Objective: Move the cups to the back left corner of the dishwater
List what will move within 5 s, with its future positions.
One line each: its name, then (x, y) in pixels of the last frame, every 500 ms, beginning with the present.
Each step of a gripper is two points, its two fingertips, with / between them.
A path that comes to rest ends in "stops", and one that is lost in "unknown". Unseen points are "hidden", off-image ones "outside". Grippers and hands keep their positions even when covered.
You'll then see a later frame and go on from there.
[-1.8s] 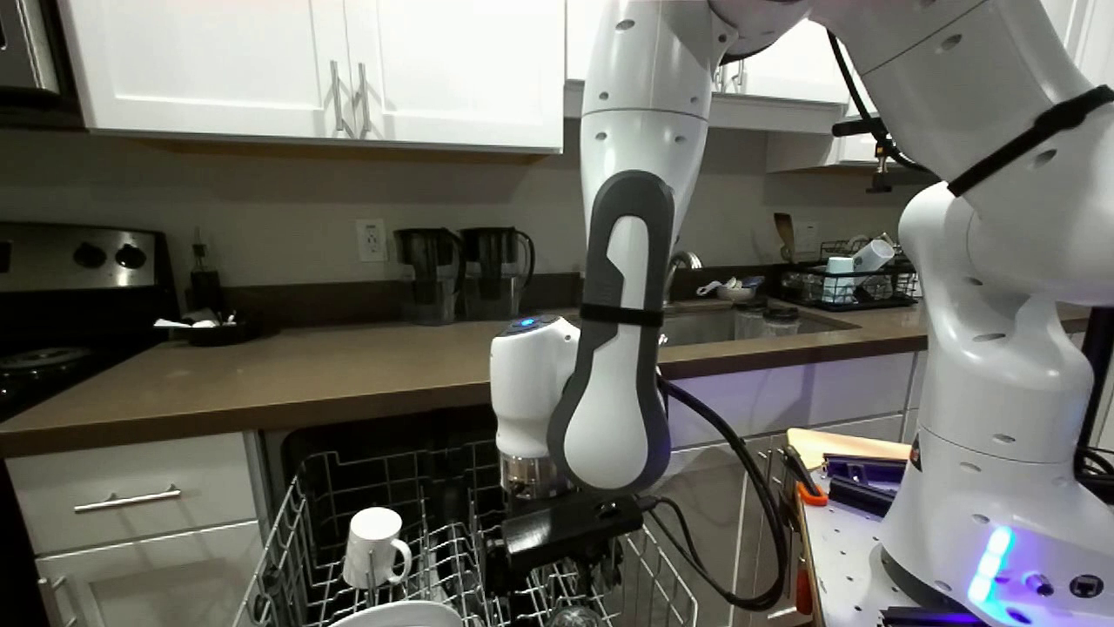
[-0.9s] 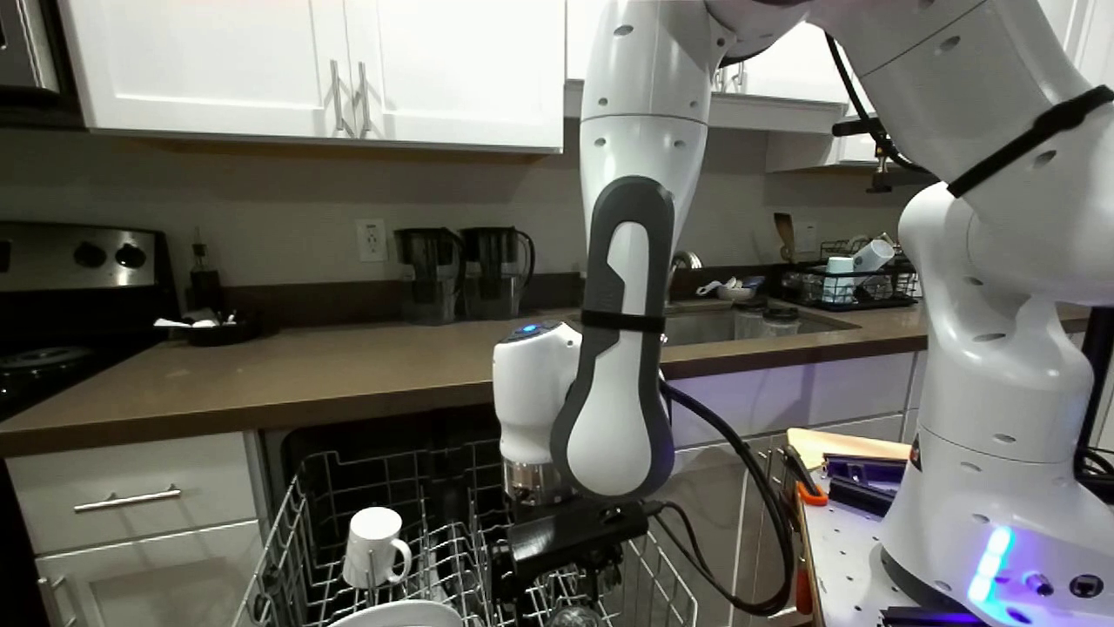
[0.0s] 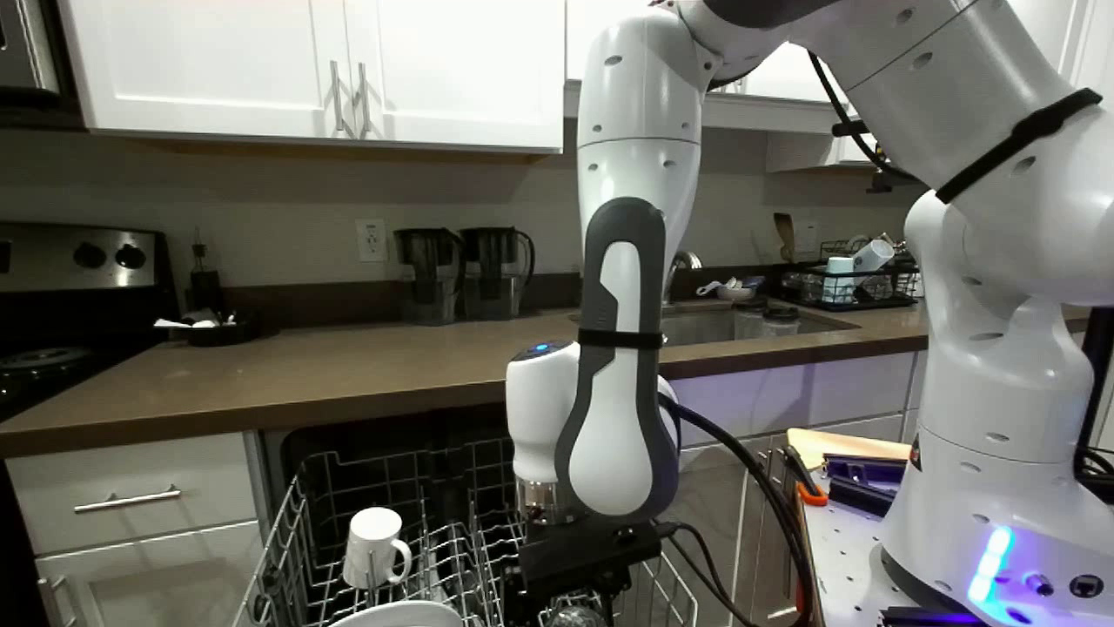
clear drinking glass: (576, 625) (576, 625) (576, 625) (576, 625) (577, 625) (579, 625) (583, 623) (587, 606) (585, 576) (563, 537) (526, 503)
gripper: (605, 624)/outside outside outside outside outside outside (612, 620)/outside (616, 590)/(555, 611) (618, 555)/(557, 573) (595, 513)/(538, 528) (551, 483)/(496, 493)

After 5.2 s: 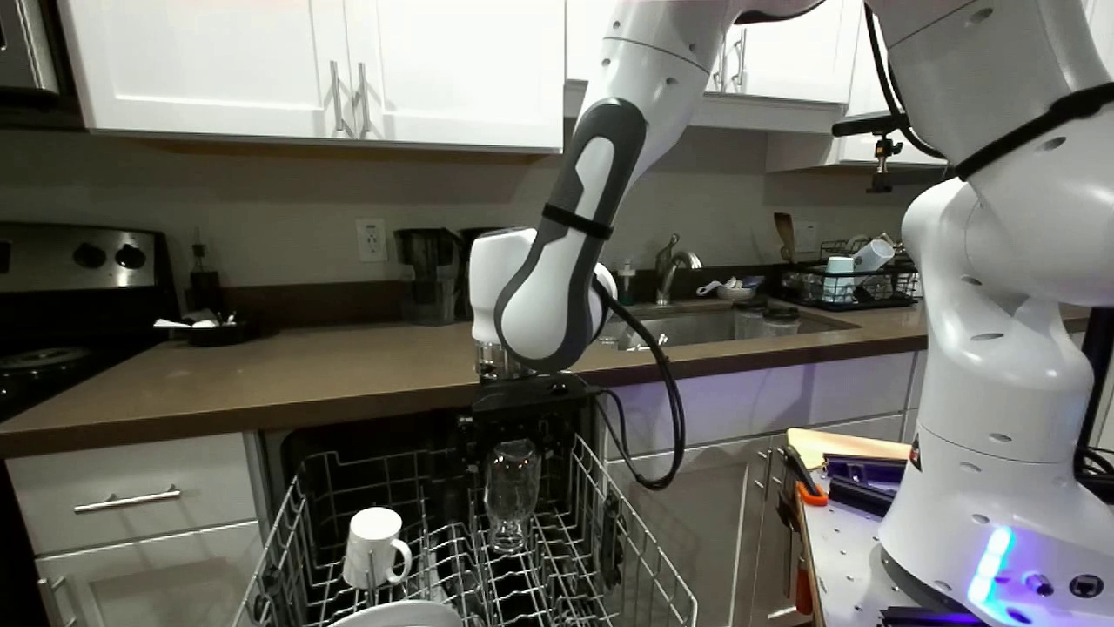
clear drinking glass: (512, 493) (482, 482) (460, 479) (460, 481) (437, 475) (412, 468) (388, 477) (375, 487) (371, 502) (368, 519) (366, 535)
gripper: (538, 474)/(485, 484) (508, 464)/(456, 476) (484, 460)/(434, 474) (484, 462)/(433, 476) (473, 454)/(423, 469) (437, 444)/(387, 459) (411, 455)/(361, 474) (398, 464)/(348, 485) (388, 479)/(338, 502) (386, 496)/(336, 521) (388, 507)/(339, 535)

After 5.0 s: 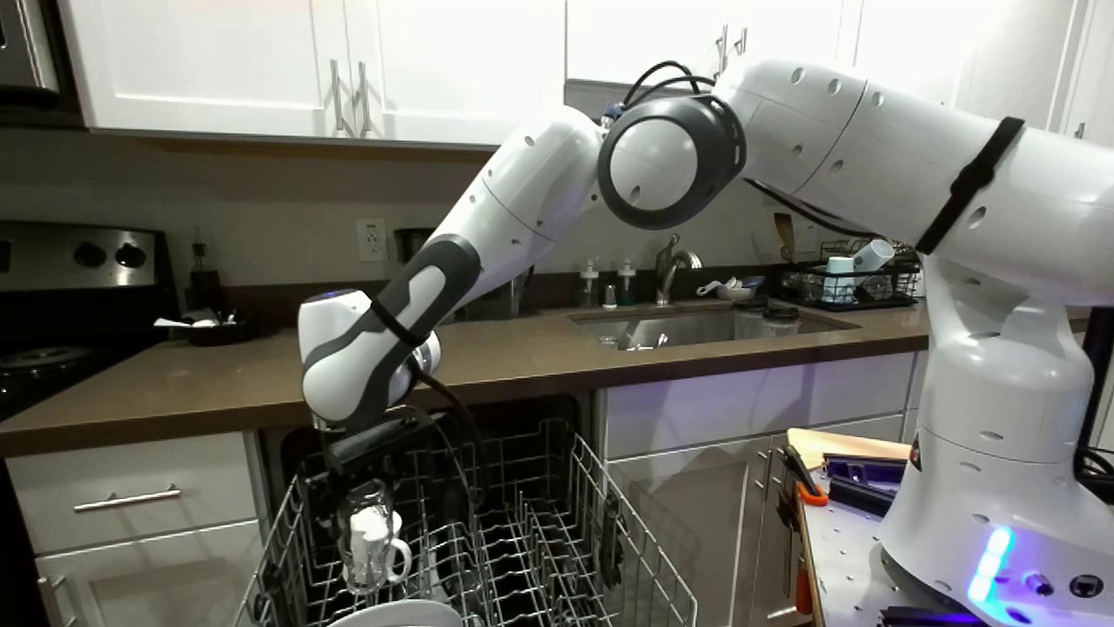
clear drinking glass: (366, 535) (367, 545) (371, 557) (372, 560) (375, 560) (381, 559) (395, 559) stops
gripper: (388, 507)/(339, 535) (390, 518)/(342, 548) (391, 530)/(343, 560) (389, 533)/(342, 564) (394, 531)/(342, 566) (397, 529)/(345, 565) (394, 515)/(343, 549) (391, 496)/(340, 529) (383, 472)/(330, 504) (375, 457)/(318, 487) (385, 462)/(327, 492)

